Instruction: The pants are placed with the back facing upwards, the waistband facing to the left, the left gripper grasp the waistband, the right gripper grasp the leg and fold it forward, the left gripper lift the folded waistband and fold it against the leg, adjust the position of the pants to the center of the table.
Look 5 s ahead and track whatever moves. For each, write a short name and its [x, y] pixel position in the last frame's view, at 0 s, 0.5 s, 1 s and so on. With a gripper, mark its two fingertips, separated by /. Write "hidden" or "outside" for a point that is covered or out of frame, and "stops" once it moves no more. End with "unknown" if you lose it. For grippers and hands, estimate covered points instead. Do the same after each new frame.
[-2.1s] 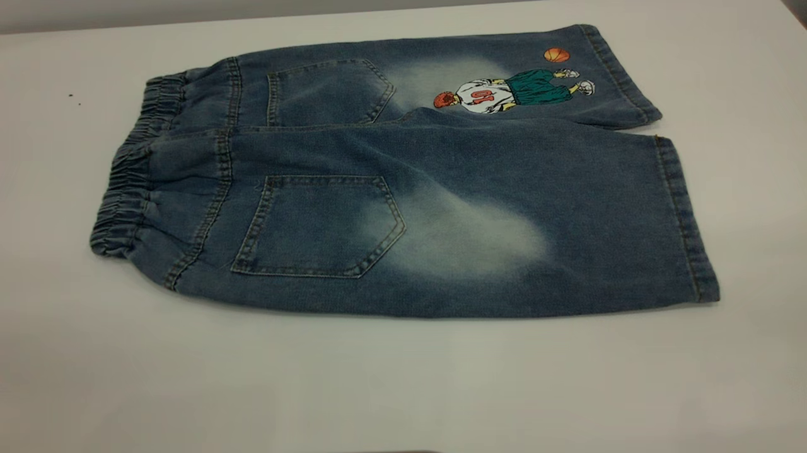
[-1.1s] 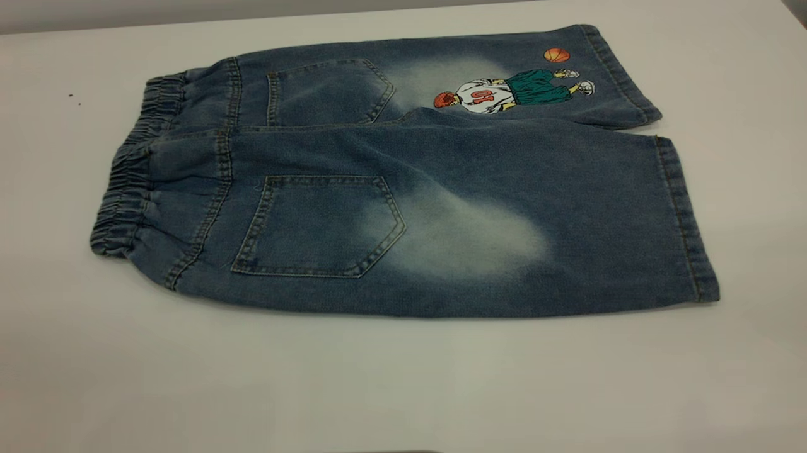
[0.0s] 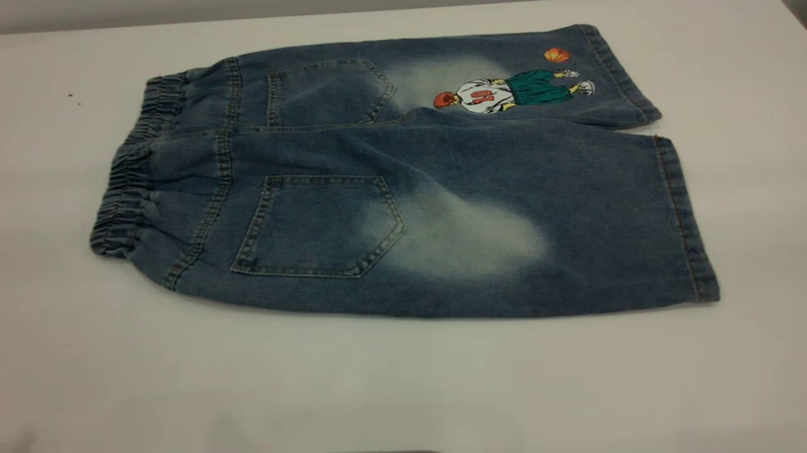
left gripper: outside outside [128, 199]/[167, 187] [132, 147]/[155, 141] [105, 132]/[132, 132] [47, 121]/[95, 121] [25, 173]/[87, 170] [72, 224]/[124, 216] [98, 237]/[130, 231] [118, 238]/[134, 233] [114, 187]/[128, 183]

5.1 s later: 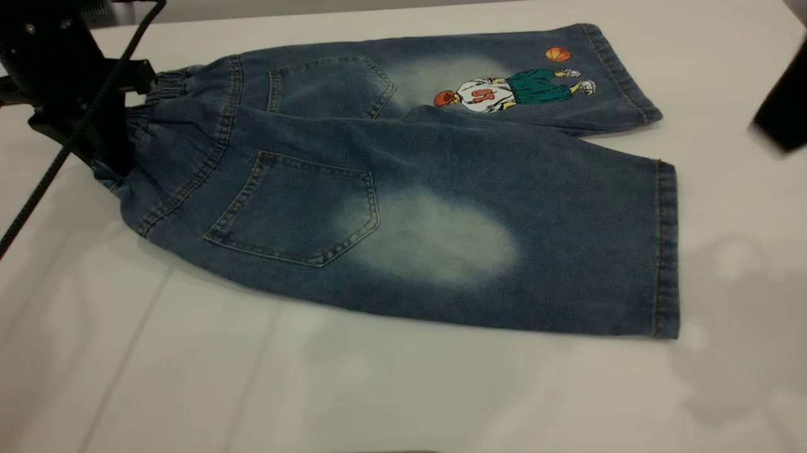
blue denim pants: [405, 175] [405, 175] [406, 175] [406, 175] [407, 173] [405, 139] [402, 102] [405, 85] [408, 67] stops
left gripper: [113, 175]/[126, 171] [119, 173]/[131, 170] [122, 172]/[135, 169] [122, 172]/[135, 169] [127, 172]/[139, 168] [149, 116]/[161, 111] [172, 54]/[185, 48] [158, 56]/[194, 38] [144, 58]/[204, 28] [144, 64]/[217, 31] [151, 69]/[227, 40]
right gripper: [774, 147]/[760, 126] [692, 247]/[682, 214] [625, 329]/[620, 289] [624, 355]/[620, 306] [640, 331]/[634, 312] [647, 200]/[640, 189] [651, 64]/[643, 54] outside outside outside outside

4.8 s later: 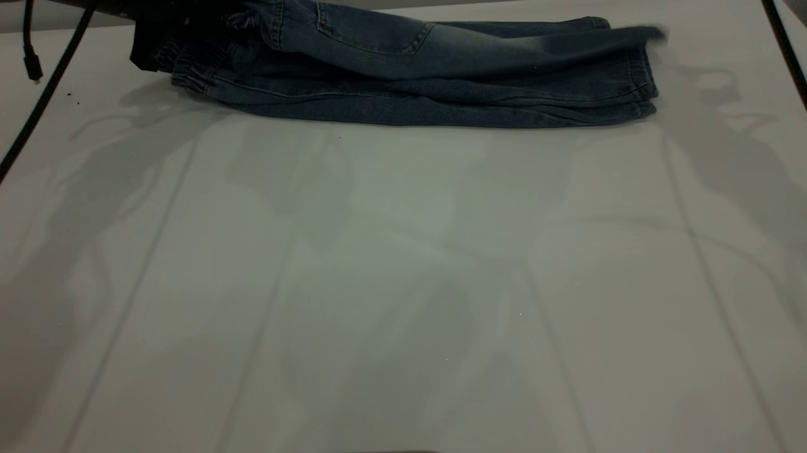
blue denim pants: [403, 67] [403, 64] [409, 59] [410, 60] [411, 60] [417, 60] [413, 61] [408, 74] [405, 93] [409, 103] [422, 101]
left gripper: [151, 69]/[227, 40] outside outside [87, 32]/[148, 27] [147, 47]/[195, 30] [193, 54]/[216, 45] outside outside outside outside outside
right gripper: outside outside outside [448, 11]/[451, 0] [415, 24]/[416, 4] [410, 51]/[403, 20] [414, 93]/[405, 65] [438, 113]/[430, 90] [468, 117]/[462, 99] [490, 97]/[484, 82] [499, 46]/[491, 32]

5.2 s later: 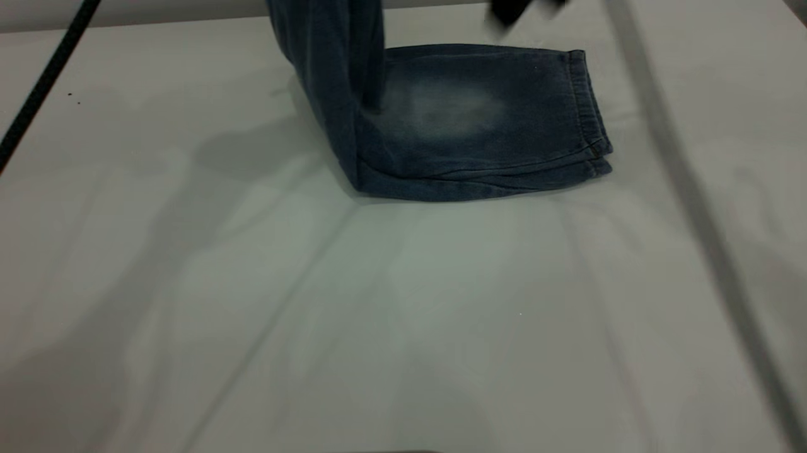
blue denim pants: [426, 101] [454, 106] [487, 113] [495, 116] [494, 116] [438, 130] stops
left gripper: outside outside outside [502, 0]/[522, 4] [472, 112]/[492, 113] [392, 139]/[413, 143] [361, 23]/[376, 19] outside outside outside outside

